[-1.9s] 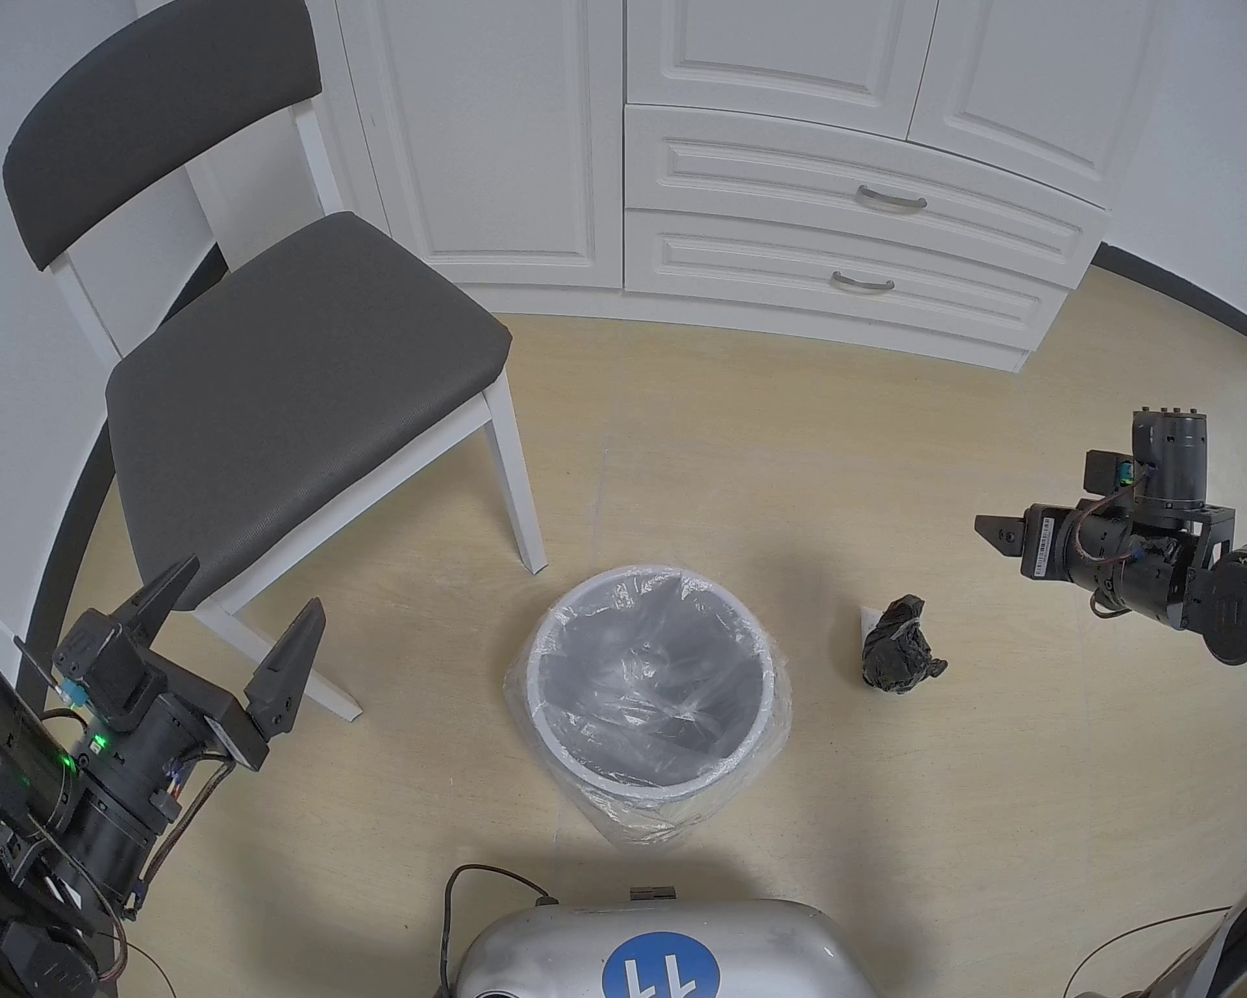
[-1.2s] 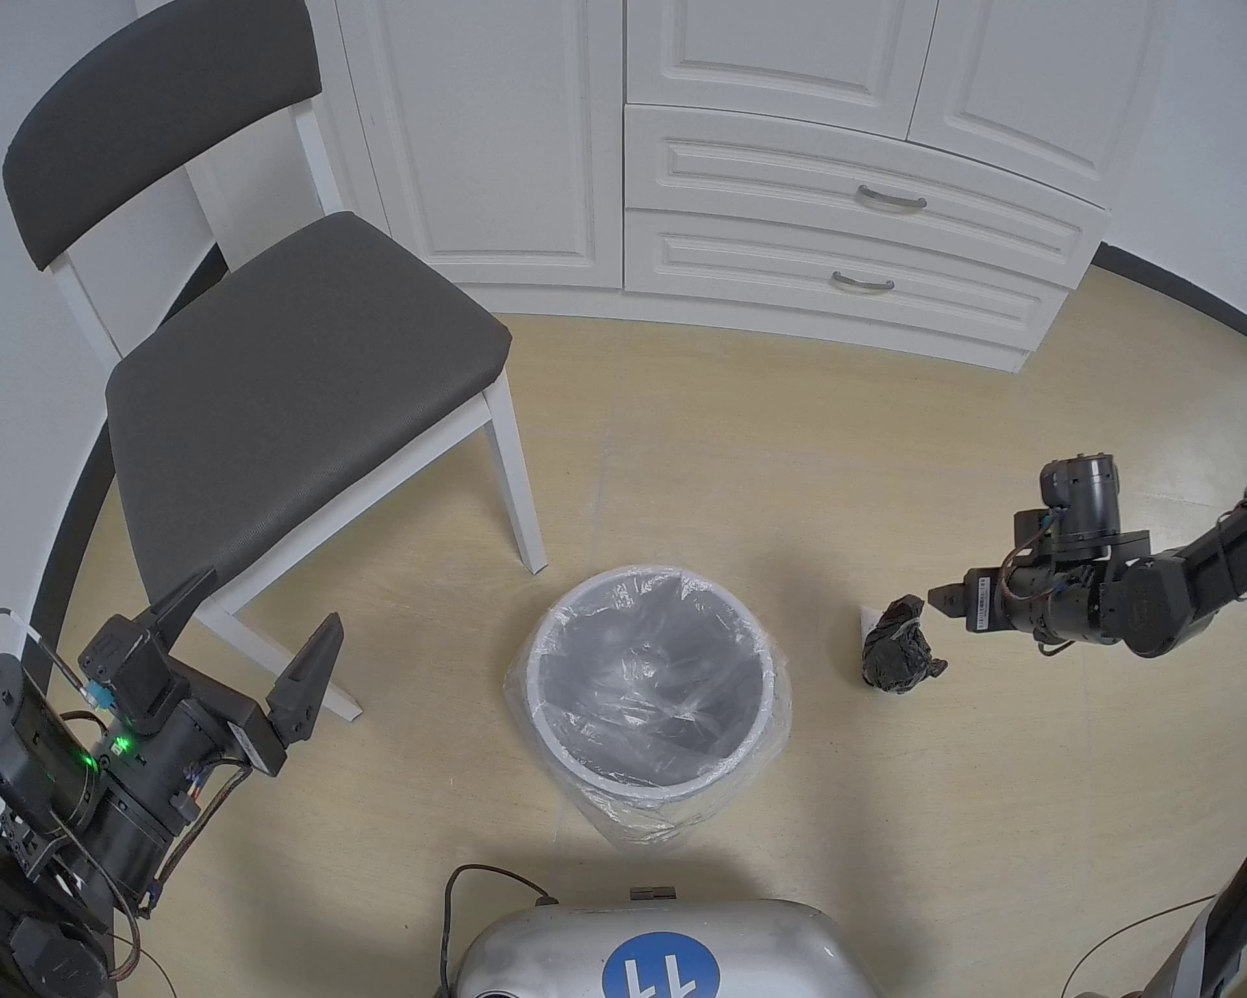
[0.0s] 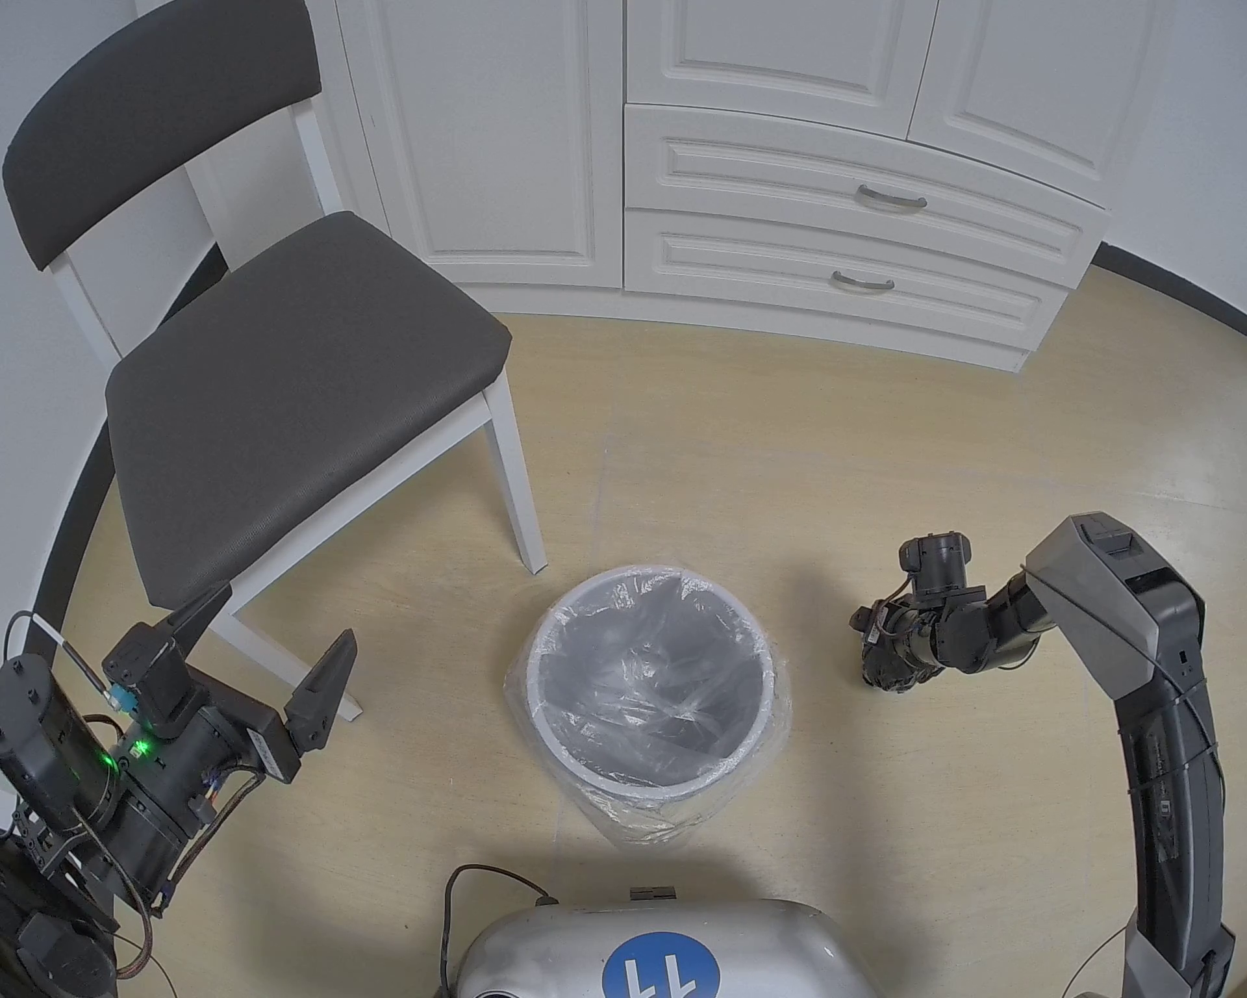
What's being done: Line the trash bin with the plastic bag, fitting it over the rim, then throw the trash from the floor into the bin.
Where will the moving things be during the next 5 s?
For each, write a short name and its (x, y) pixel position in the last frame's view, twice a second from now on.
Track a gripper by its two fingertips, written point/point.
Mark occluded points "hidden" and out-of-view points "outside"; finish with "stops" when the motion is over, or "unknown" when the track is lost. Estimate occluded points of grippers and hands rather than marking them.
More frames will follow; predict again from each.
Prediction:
crumpled black plastic and white paper trash: (898, 645) (899, 646) (902, 647) (905, 647) (909, 653) (933, 629) (962, 596) (952, 600) (854, 634) (701, 658) (639, 699)
robot's left gripper: (227, 592)/(346, 638) (233, 598)/(351, 644) (233, 597)/(351, 643) (233, 597)/(351, 644) (234, 598)/(352, 644) (231, 593)/(349, 640) (226, 587)/(346, 635) (221, 577)/(344, 632) (182, 546)/(308, 608) (187, 563)/(310, 628) (197, 577)/(319, 645)
robot's right gripper: (858, 623)/(923, 646) (860, 643)/(921, 666) (867, 650)/(926, 674) (872, 653)/(931, 676) (901, 670)/(907, 672) (930, 665)/(936, 666) (983, 612)/(991, 610) (962, 633)/(970, 626) (892, 641)/(900, 630) (739, 684)/(746, 673) (679, 718)/(685, 708)

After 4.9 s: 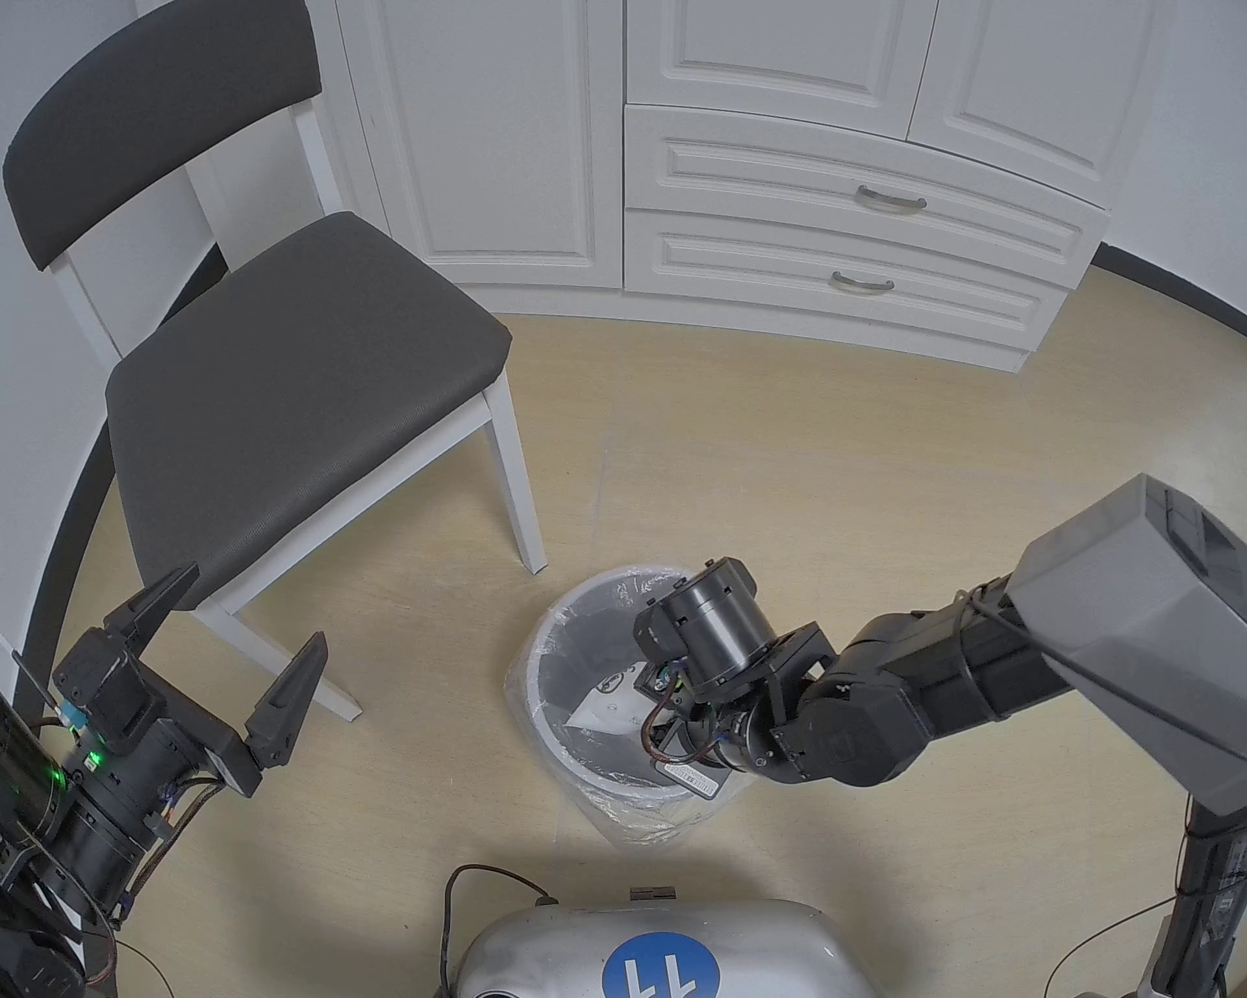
crumpled black plastic and white paper trash: (645, 709) (616, 659) (635, 686) (634, 689) (640, 687) (641, 686) (650, 695) (656, 703) (660, 710) stops
robot's left gripper: (194, 572)/(316, 640) (199, 580)/(321, 649) (202, 584)/(323, 654) (203, 586)/(324, 655) (208, 593)/(329, 664) stops
robot's right gripper: (687, 717)/(693, 707) (659, 672)/(666, 664) (676, 698)/(683, 690) (676, 704)/(683, 697) (680, 703)/(687, 695) (663, 674)/(670, 668) (662, 685)/(669, 678) (674, 680)/(681, 673) (677, 688)/(684, 681) (649, 719)/(715, 644) (627, 702)/(699, 627)

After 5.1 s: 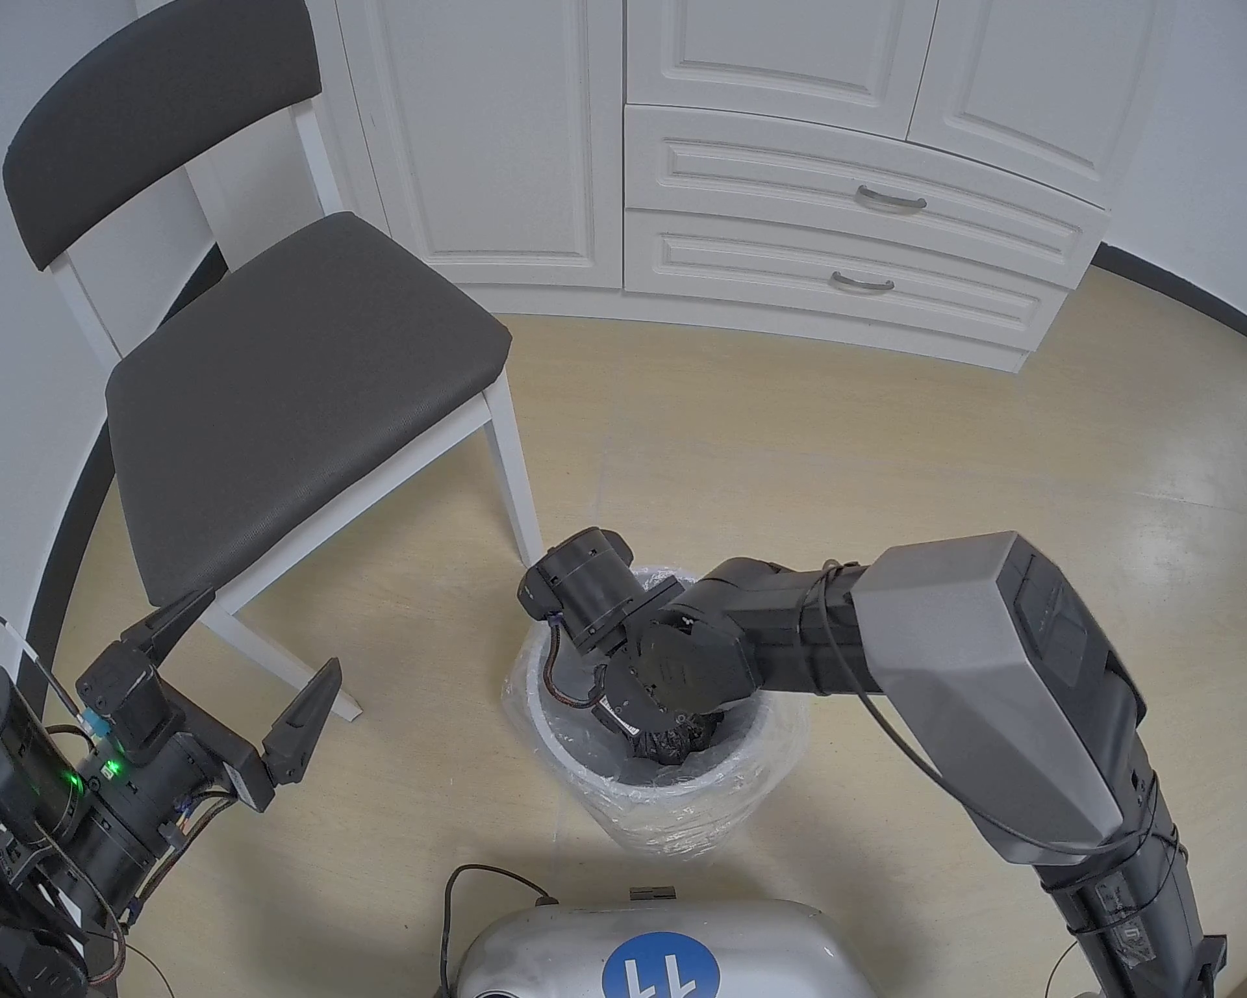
robot's left gripper: (210, 595)/(331, 665) (212, 596)/(333, 667) (213, 597)/(334, 669) (222, 621)/(340, 693) (184, 612)/(298, 665) (95, 607)/(202, 640) outside/(82, 609) outside/(10, 568) outside outside outside
robot's right gripper: (626, 696)/(700, 621) (669, 704)/(749, 625) (712, 668)/(813, 608) (806, 593)/(916, 571) (954, 537)/(1050, 525) (1075, 483)/(1162, 484) (1149, 516)/(1228, 522) (1226, 591)/outside outside outside outside

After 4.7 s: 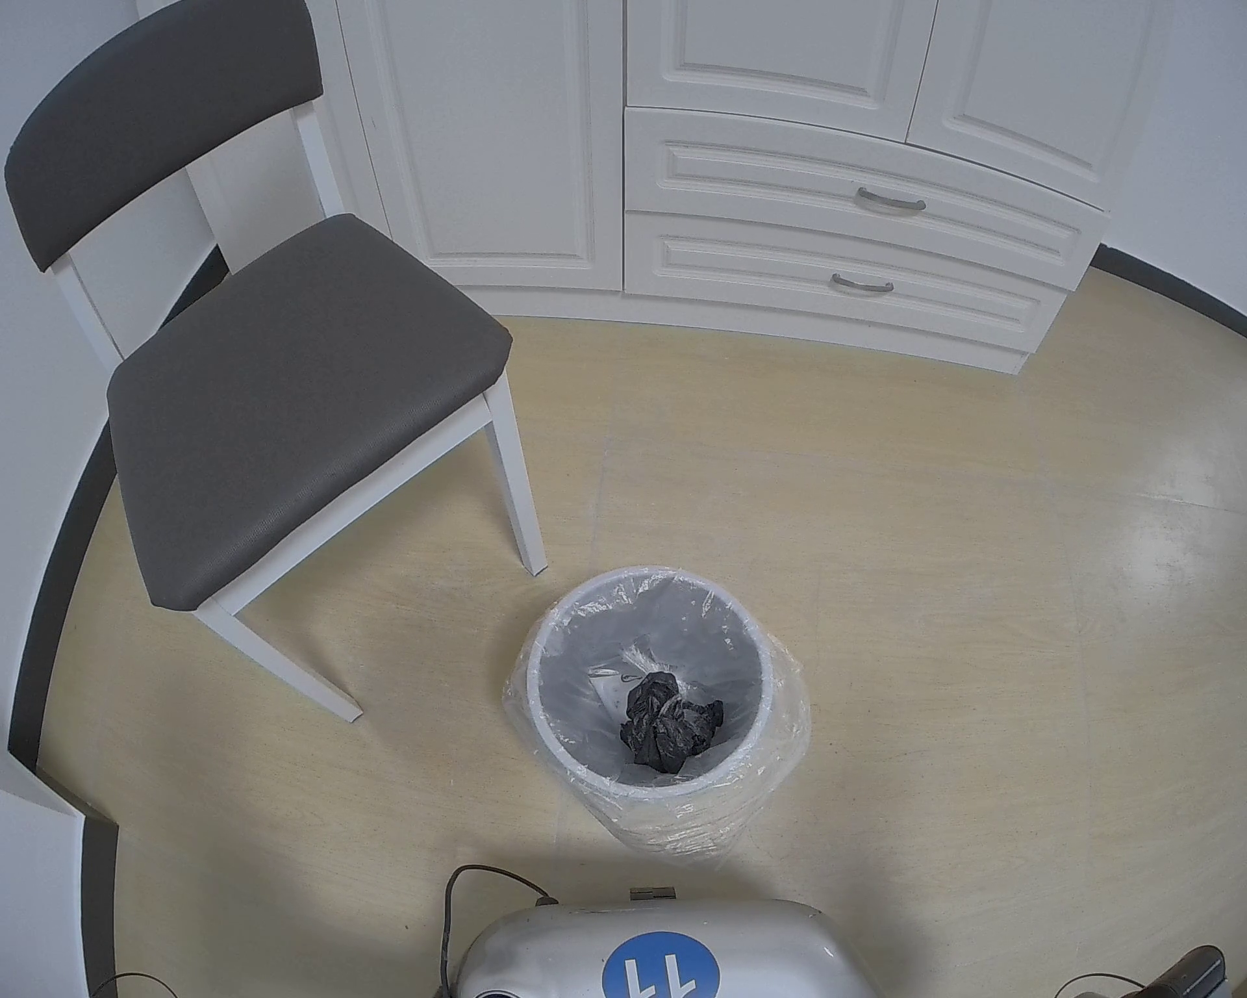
robot's left gripper: outside outside outside outside outside/(14, 780) (6, 821)/(78, 832) (6, 821)/(78, 832) outside/(67, 822) (5, 820)/(81, 835) (24, 820)/(107, 851) (59, 838)/(148, 885)
robot's right gripper: outside outside outside outside outside (1243, 771)/outside (1203, 807)/outside (1181, 828)/(1246, 786) (1175, 834)/(1238, 796) (1163, 847)/(1229, 803) (1164, 846)/(1229, 804)

